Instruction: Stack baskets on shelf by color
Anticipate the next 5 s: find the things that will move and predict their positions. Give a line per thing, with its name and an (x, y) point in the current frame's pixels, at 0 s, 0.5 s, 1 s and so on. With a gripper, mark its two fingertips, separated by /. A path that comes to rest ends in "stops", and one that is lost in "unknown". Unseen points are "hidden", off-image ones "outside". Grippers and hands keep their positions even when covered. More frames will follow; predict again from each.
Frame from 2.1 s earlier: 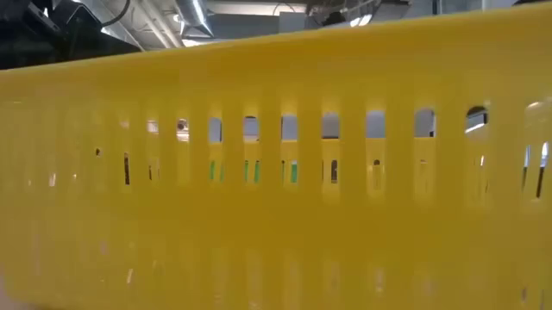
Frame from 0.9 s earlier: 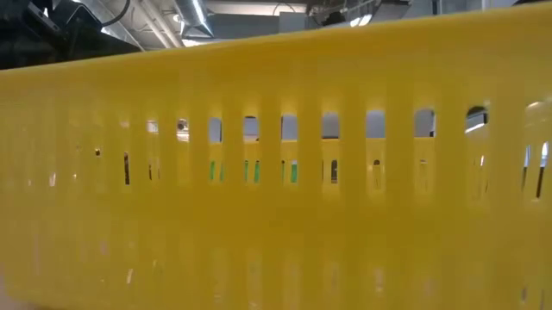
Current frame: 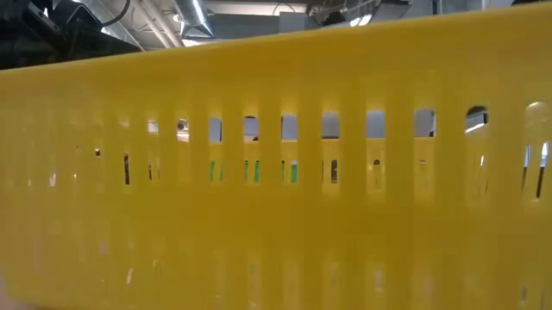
small yellow basket: (404, 183) (404, 183) (404, 183) (404, 183) (404, 183) (404, 183) (404, 183) (404, 181) (404, 159) (405, 111) (409, 105)
left gripper: (142, 99)/(168, 95) (142, 99)/(168, 95) (142, 99)/(168, 95) (137, 89)/(163, 84) (132, 68)/(153, 57) (131, 48)/(145, 29) (138, 41)/(156, 21) (144, 36)/(164, 15) (145, 36)/(167, 15) (147, 34)/(172, 17) (150, 30)/(180, 18)
right gripper: outside (483, 65)/(513, 65) (453, 69)/(487, 69) (416, 84)/(450, 84) (396, 114)/(432, 114) (382, 149)/(417, 149) (371, 163)/(399, 163) (363, 172)/(383, 172) (367, 151)/(378, 151) (369, 99)/(380, 99) (385, 94)/(396, 94)

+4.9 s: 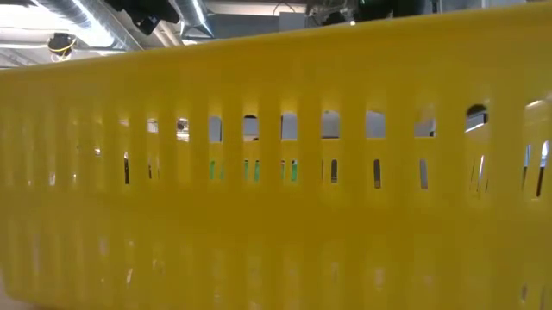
small yellow basket: (409, 98) (409, 133) (417, 155) (419, 161) (418, 162) (417, 164) (417, 164) (420, 164) (425, 164) stops
left gripper: (147, 34)/(176, 22) (162, 13)/(195, 3) outside outside outside outside outside (172, 3)/(210, 7) (171, 5)/(210, 7) (168, 10)/(210, 8) (162, 19)/(210, 11)
right gripper: (379, 86)/(391, 86) (405, 125)/(417, 125) (415, 151)/(426, 151) (416, 157)/(427, 157) (412, 155)/(429, 155) (394, 140)/(422, 138) (373, 134)/(400, 130) (374, 160)/(393, 157) (378, 164)/(396, 161) (379, 153)/(397, 151) (384, 65)/(410, 60)

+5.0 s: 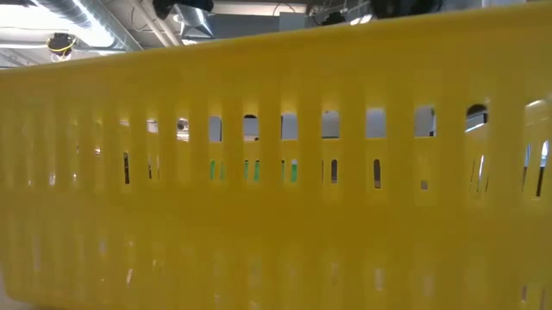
left gripper: (162, 19)/(210, 11) outside outside (121, 22)/(161, 36) (151, 69)/(190, 69) (185, 90)/(224, 90) (196, 96)/(235, 96) (207, 104)/(244, 104) (219, 116)/(252, 116) (229, 139)/(257, 139) (233, 154)/(256, 154)

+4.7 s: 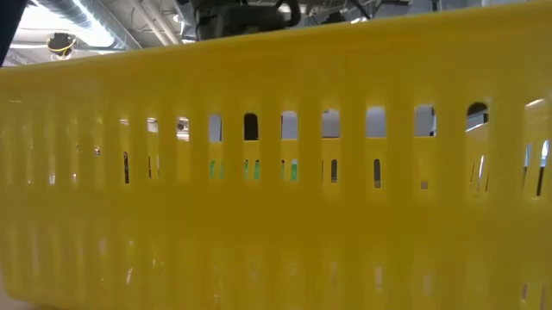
left gripper: (233, 151)/(259, 151) (233, 156)/(255, 156) (234, 162)/(251, 162) (235, 168)/(247, 168) (246, 138)/(258, 138) (257, 108)/(269, 108) (277, 84)/(290, 84) (301, 72)/(314, 72) (311, 70)/(324, 70) stops
right gripper: outside outside outside outside outside outside outside outside (388, 56)/(418, 56) (376, 62)/(409, 62) (361, 70)/(393, 70)

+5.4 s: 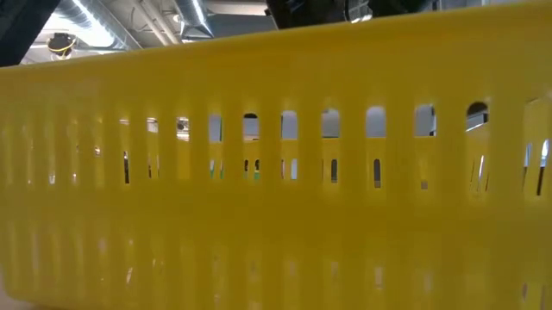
green basket: hidden hidden hidden hidden (338, 92) (345, 94) (361, 96) (371, 111) (373, 145) (364, 162) (364, 165)
left gripper: (315, 69)/(328, 69) (315, 69)/(328, 69) (315, 70)/(328, 70) (315, 73)/(328, 73) (308, 73)/(331, 73) (291, 41)/(323, 49) (280, 0)/(309, 20) outside outside outside outside
right gripper: (355, 76)/(386, 76) (355, 77)/(384, 77) (357, 81)/(377, 81) (360, 84)/(372, 84) (361, 87)/(372, 87) (367, 90)/(379, 90) (383, 92)/(394, 92) (394, 107)/(406, 107) (395, 136)/(406, 136) (388, 156)/(400, 156) (384, 151)/(410, 151)

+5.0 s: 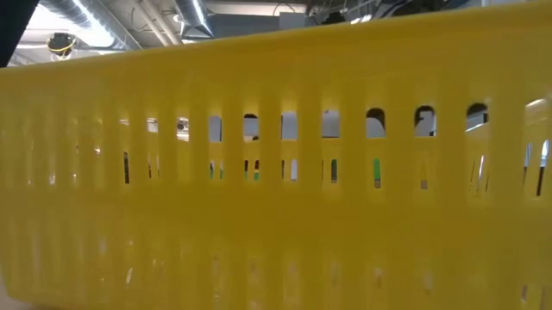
black basket: hidden hidden hidden hidden hidden hidden hidden hidden (197, 96) (223, 61) (243, 82)
left gripper: outside (213, 5)/(238, 13) (192, 37)/(221, 42) (171, 96)/(212, 93) (158, 152)/(194, 152) (152, 174)/(183, 174) (158, 180)/(173, 180) (172, 168)/(184, 168) (188, 103)/(199, 103) (197, 60)/(208, 58) (220, 73)/(231, 71)
right gripper: (384, 151)/(410, 151) (384, 93)/(412, 93) (387, 76)/(416, 76) (391, 73)/(420, 73) (389, 73)/(417, 73) (386, 73)/(415, 73) (384, 73)/(413, 73) (382, 73)/(411, 73) (382, 73)/(411, 73) (382, 73)/(411, 73) (379, 69)/(408, 69)

